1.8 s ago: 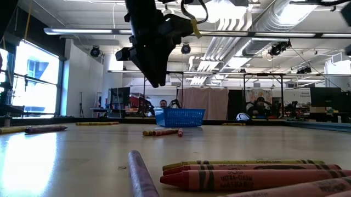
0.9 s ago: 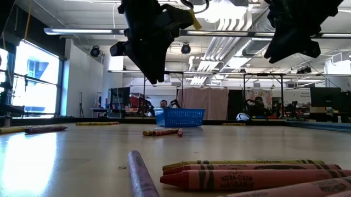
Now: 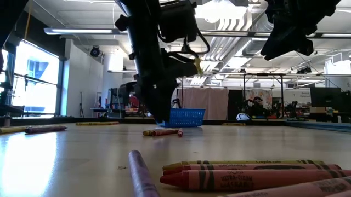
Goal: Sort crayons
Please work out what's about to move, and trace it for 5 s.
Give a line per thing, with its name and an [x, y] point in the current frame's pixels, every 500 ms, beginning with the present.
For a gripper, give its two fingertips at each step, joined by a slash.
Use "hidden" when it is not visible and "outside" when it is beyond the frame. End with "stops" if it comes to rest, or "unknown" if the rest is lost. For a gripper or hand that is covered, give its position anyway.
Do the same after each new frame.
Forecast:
dark purple crayon: [163, 131] [163, 131] [159, 131] [151, 131] [157, 118] [67, 47] hidden hidden hidden hidden hidden
pink crayon: [180, 132] [180, 132] [183, 132] [189, 133] [193, 133] stops
orange crayon: [166, 132] [166, 132] [169, 132] [174, 132] [172, 132] stops
robot's left gripper: [161, 122]/[166, 122] [161, 124]/[168, 123] [156, 131]/[163, 131] [149, 137]/[152, 138] [156, 128]/[156, 128] [109, 58]/[109, 58] outside outside outside [98, 73]/[103, 73] [122, 74]/[123, 74]
robot's right gripper: [263, 56]/[265, 60] [263, 56]/[265, 60] [263, 56]/[265, 60] [264, 57]/[266, 61] [264, 57]/[266, 60] [266, 58]/[267, 62] [269, 62]/[271, 65] [269, 62]/[271, 65] [266, 59]/[269, 63] [253, 68]/[257, 72] [230, 91]/[236, 95]

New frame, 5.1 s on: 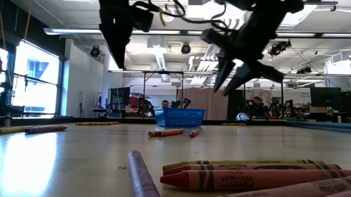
pink crayon: [194, 133] [194, 133] [196, 133] [200, 133] [186, 105] [174, 96] [171, 104] hidden hidden hidden hidden
robot's left gripper: [121, 68]/[121, 67] [111, 49]/[111, 47] [110, 42]/[110, 40] [114, 41]/[114, 40] [123, 39]/[125, 38] [130, 35]/[133, 33] [129, 36]/[132, 34] [104, 52]/[107, 50] [81, 92]/[83, 92] [86, 118]/[89, 119] [90, 122]/[93, 123]
robot's right gripper: [216, 92]/[222, 96] [191, 119]/[199, 122] [194, 135]/[202, 137] [204, 137]/[206, 137] [191, 97]/[193, 97] [172, 93]/[173, 93] [174, 103]/[175, 103] [193, 93]/[198, 96] [209, 86]/[214, 89] [217, 78]/[224, 82] [216, 79]/[222, 83]

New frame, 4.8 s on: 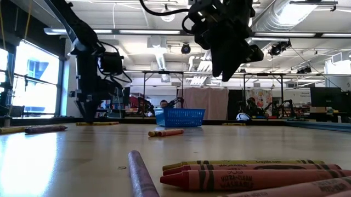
yellow crayon: [101, 124] [101, 124] [101, 124] [101, 124] [112, 99] [126, 67] [137, 45] [143, 32] [145, 26] [147, 24] [152, 26]
robot's left gripper: [89, 122]/[91, 123] [95, 121]/[98, 122] [96, 122]/[99, 123] [91, 128]/[93, 129] [97, 120]/[97, 120] [127, 71]/[127, 71] [137, 45]/[137, 45] [143, 33]/[143, 33] [145, 24]/[145, 24] [146, 25]/[146, 25] [153, 28]/[153, 28]
robot's right gripper: [219, 77]/[225, 81] [213, 81]/[219, 84] [212, 82]/[218, 85] [210, 82]/[217, 85] [214, 82]/[220, 85] [182, 71]/[188, 74] [148, 24]/[154, 31] [146, 19]/[154, 30] [147, 19]/[154, 30] [150, 22]/[154, 28] [151, 23]/[152, 23]

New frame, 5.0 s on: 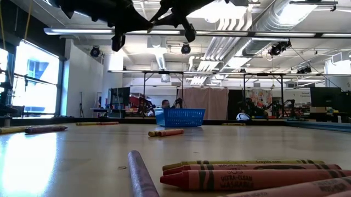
yellow crayon: [152, 26] [153, 30] [174, 38] hidden hidden hidden hidden hidden hidden hidden hidden
robot's left gripper: [153, 28]/[153, 28] [152, 32]/[152, 32] [150, 39]/[151, 34] [143, 51]/[145, 46] [142, 52]/[144, 47] [142, 52]/[144, 47] [142, 52]/[144, 47] [121, 73]/[122, 70] [85, 94]/[88, 94] [74, 113]/[77, 114] [82, 115]/[86, 116]
robot's right gripper: [151, 23]/[152, 23] [154, 26]/[154, 26] [166, 40]/[166, 41] [268, 36]/[268, 36] outside outside outside outside [272, 16]/[273, 31] [230, 73]/[232, 79] [218, 79]/[221, 84]

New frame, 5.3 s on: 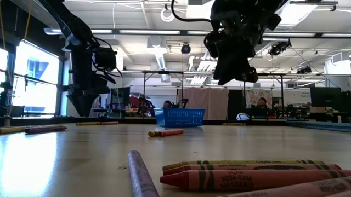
yellow crayon: [88, 124] [88, 124] [89, 123] [92, 118] [107, 93] [129, 58] [142, 40] [154, 19] [155, 15] [159, 13] [163, 15]
robot's left gripper: [83, 116]/[86, 116] [80, 124]/[83, 125] [81, 125]/[82, 125] [83, 121]/[83, 121] [101, 94]/[102, 93] [122, 62]/[123, 62] [139, 43]/[139, 43] [152, 22]/[152, 21] [153, 21]/[153, 20] [154, 15]/[154, 15] [154, 19]/[155, 14]
robot's right gripper: [217, 80]/[220, 85] [208, 77]/[211, 82] [203, 75]/[206, 80] [202, 78]/[205, 82] [199, 80]/[203, 83] [175, 47]/[179, 53] [168, 26]/[173, 39] [155, 13]/[161, 26] [152, 5]/[158, 18] [154, 9]/[157, 16] [162, 17]/[162, 18]

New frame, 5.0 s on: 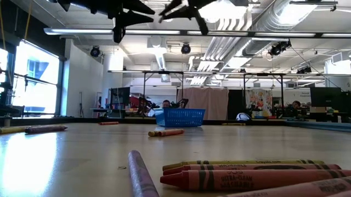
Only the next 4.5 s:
yellow crayon: [163, 15] [274, 1] hidden hidden hidden hidden hidden hidden hidden hidden
robot's left gripper: [154, 19]/[155, 14] [147, 36]/[149, 29] [144, 41]/[146, 34] [144, 41]/[146, 34] [136, 55]/[138, 50] [105, 99]/[109, 99] [107, 110]/[111, 111] [101, 117]/[106, 118] stops
robot's right gripper: [162, 17]/[162, 18] [288, 3]/[288, 4] outside outside outside [263, 75]/[266, 80] [249, 86]/[251, 89] [237, 93]/[238, 95] [233, 94]/[234, 96] [232, 94]/[233, 96]

